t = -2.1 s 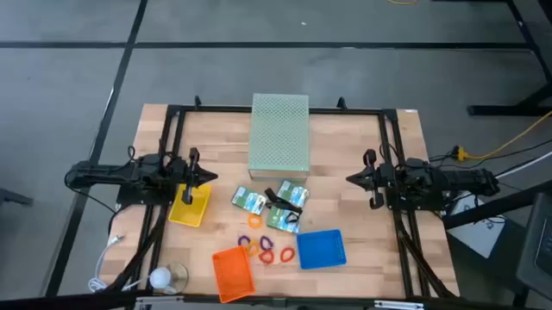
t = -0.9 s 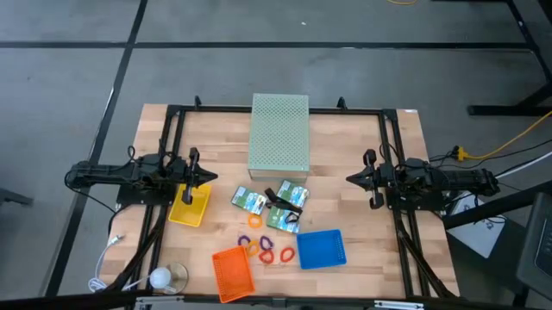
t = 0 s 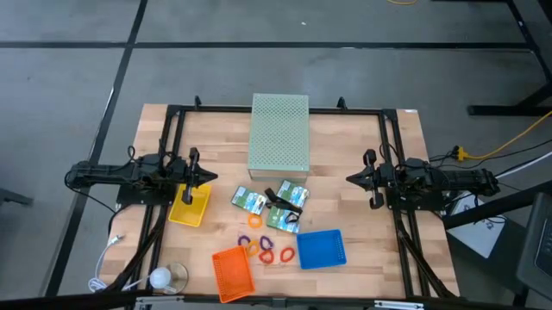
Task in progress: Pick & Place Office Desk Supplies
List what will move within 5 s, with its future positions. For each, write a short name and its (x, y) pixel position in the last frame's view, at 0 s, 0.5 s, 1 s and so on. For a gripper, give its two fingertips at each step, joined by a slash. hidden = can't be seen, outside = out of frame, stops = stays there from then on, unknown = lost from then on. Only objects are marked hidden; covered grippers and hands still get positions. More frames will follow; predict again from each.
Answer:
robot's left gripper: (218, 178)/(218, 178) (218, 178)/(218, 178) (218, 178)/(218, 178) (218, 178)/(218, 178) (218, 178)/(218, 178) (218, 178)/(218, 178) (218, 178)/(218, 178) (218, 178)/(218, 178) (218, 177)/(218, 178) (215, 158)/(215, 159) (214, 153)/(215, 155)
robot's right gripper: (346, 179)/(346, 179) (346, 179)/(346, 179) (346, 179)/(346, 179) (346, 179)/(346, 179) (350, 172)/(350, 171) (353, 163)/(353, 162) (354, 151)/(355, 150) (351, 159)/(351, 158) (351, 159)/(351, 158) (347, 162)/(347, 162) (343, 161)/(343, 160)

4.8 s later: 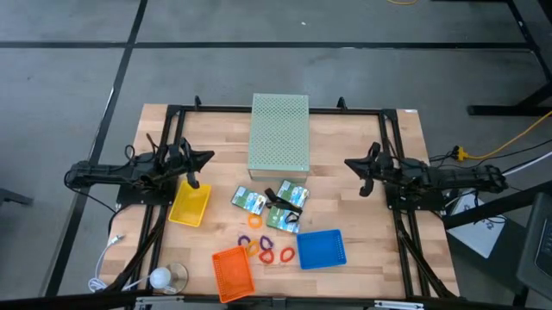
green and white stationery pack: (292, 195) (292, 195) (292, 195) (290, 195) (289, 195) (286, 195) (282, 194) (282, 194) (292, 198) (301, 206) (309, 222)
robot's right gripper: (344, 161)/(345, 161) (338, 163)/(340, 160) (325, 176)/(327, 172) (316, 191)/(319, 184) (308, 198)/(311, 190) (299, 200)/(302, 192) (301, 197)/(301, 196) (298, 198)/(298, 198) (302, 195)/(302, 195) (313, 208)/(313, 208) (320, 223)/(320, 223)

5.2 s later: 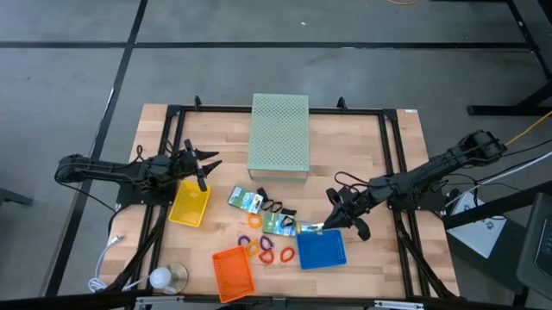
green and white stationery pack: (311, 228) (316, 239) (316, 235) (322, 221) (319, 224) (318, 229) (310, 237) (302, 242) (303, 244) (300, 248) (300, 248)
robot's left gripper: (219, 155)/(222, 162) (219, 155)/(222, 162) (219, 154)/(222, 161) (218, 151)/(221, 158) (219, 154)/(222, 161) (222, 162)/(223, 170) (223, 166)/(223, 174) stops
robot's right gripper: (322, 228)/(322, 228) (328, 239)/(328, 239) (326, 235)/(326, 235) (330, 224)/(330, 224) (322, 225)/(322, 225) (324, 238)/(324, 238) (314, 245)/(314, 245) (304, 252)/(304, 252) stops

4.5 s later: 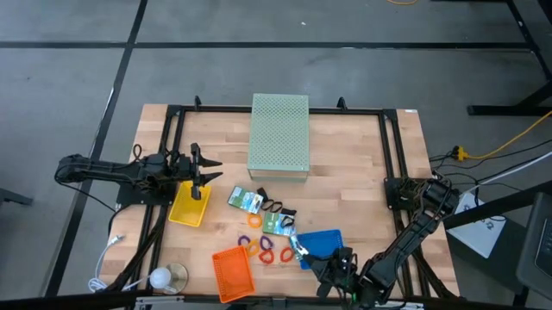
robot's right gripper: (303, 254)/(303, 254) (303, 253)/(303, 253) (304, 256)/(304, 256) (312, 256)/(312, 256) (312, 255)/(312, 255) (310, 252)/(310, 252) (308, 252)/(308, 252) (306, 251)/(308, 250) (307, 252)/(309, 250) (311, 249)/(313, 245) (289, 228)/(292, 224)

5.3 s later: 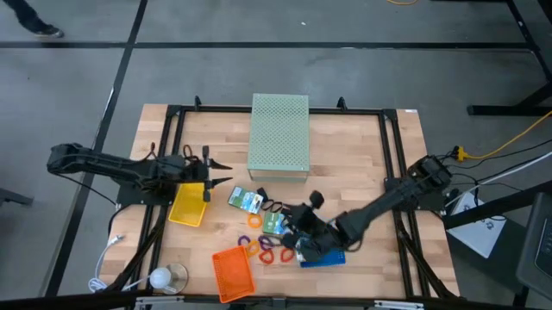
robot's left gripper: (233, 169)/(233, 177) (241, 178)/(240, 186) (248, 175)/(249, 183) (250, 199)/(248, 207) (243, 205)/(241, 212) (243, 201)/(241, 208) (243, 203)/(243, 203) (246, 205)/(246, 205) (242, 205)/(242, 205) (241, 200)/(241, 200) (242, 199)/(242, 199)
robot's right gripper: (280, 208)/(283, 204) (279, 182)/(283, 178) (281, 168)/(285, 165) (284, 159)/(288, 156) (284, 161)/(287, 157) (283, 162)/(287, 159) (283, 162)/(287, 159) (280, 171)/(283, 166) (270, 187)/(271, 181) (264, 199)/(266, 191) (260, 205)/(262, 192)

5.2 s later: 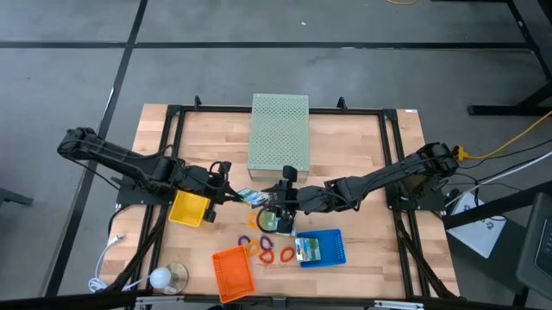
green and white stationery pack: (253, 198) (253, 198) (252, 196) (249, 192) (252, 188) (272, 196) (292, 223) (321, 234) (324, 239) (321, 243) (318, 247)
robot's left gripper: (242, 200)/(242, 200) (243, 200)/(243, 200) (242, 200)/(242, 200) (242, 182)/(241, 190) (229, 166)/(230, 175) (232, 166)/(234, 174) (237, 171)/(238, 179) (240, 173)/(241, 181) stops
robot's right gripper: (260, 204)/(261, 192) (258, 203)/(259, 195) (258, 199)/(259, 199) (260, 191)/(260, 191) (260, 187)/(260, 187) (279, 191)/(279, 191) (297, 218)/(297, 218) (328, 224)/(328, 224) (327, 230)/(327, 230) (324, 230)/(324, 230) (319, 235)/(319, 235)

